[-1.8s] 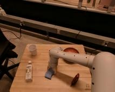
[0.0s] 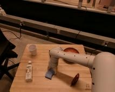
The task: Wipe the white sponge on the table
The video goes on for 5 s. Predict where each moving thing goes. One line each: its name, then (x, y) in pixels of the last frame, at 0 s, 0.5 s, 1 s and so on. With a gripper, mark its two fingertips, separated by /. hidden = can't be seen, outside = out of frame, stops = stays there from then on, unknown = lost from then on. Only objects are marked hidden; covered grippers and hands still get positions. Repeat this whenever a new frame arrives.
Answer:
blue-gray sponge: (50, 74) (50, 74) (50, 74) (47, 75) (48, 78) (53, 79) (55, 75) (52, 73) (52, 75) (53, 78) (59, 78)
robot's right gripper: (52, 72)/(51, 71) (52, 72)/(51, 71) (51, 72)/(50, 72) (48, 73)/(47, 73) (50, 76)/(49, 76) (56, 76)/(55, 76) (57, 71)/(56, 71) (51, 72)/(50, 72) (50, 73)/(50, 73) (56, 76)/(56, 75) (62, 74)/(61, 73)

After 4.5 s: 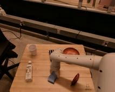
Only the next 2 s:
blue-gray sponge: (53, 78) (59, 78) (54, 75) (54, 78) (55, 80)
robot's right gripper: (56, 76)/(56, 75) (62, 74)/(61, 73) (55, 73)/(54, 73) (55, 77)/(54, 77) (57, 75)/(56, 74)

